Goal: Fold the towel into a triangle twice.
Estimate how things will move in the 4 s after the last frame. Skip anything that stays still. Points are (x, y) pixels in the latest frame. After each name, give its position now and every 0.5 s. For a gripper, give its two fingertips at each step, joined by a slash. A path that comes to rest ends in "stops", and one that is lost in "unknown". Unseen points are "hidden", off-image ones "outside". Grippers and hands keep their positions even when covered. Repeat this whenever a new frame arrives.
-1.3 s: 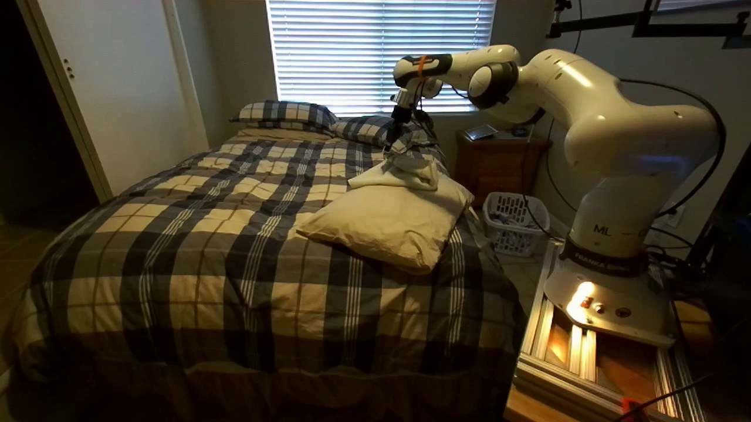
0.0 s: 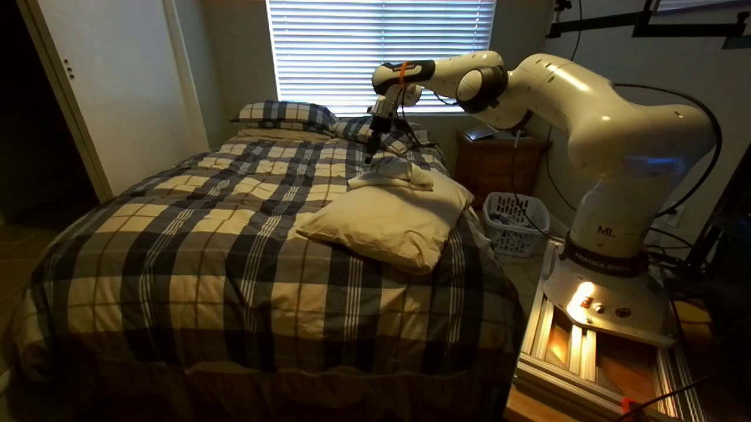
gripper: (369, 164)/(369, 164) (363, 167)/(363, 167) (361, 167)/(360, 167) (360, 164)/(356, 162) (372, 155)/(367, 154) (387, 137)/(381, 143) (395, 136)/(387, 143) (397, 132)/(387, 138) (400, 125)/(388, 131)

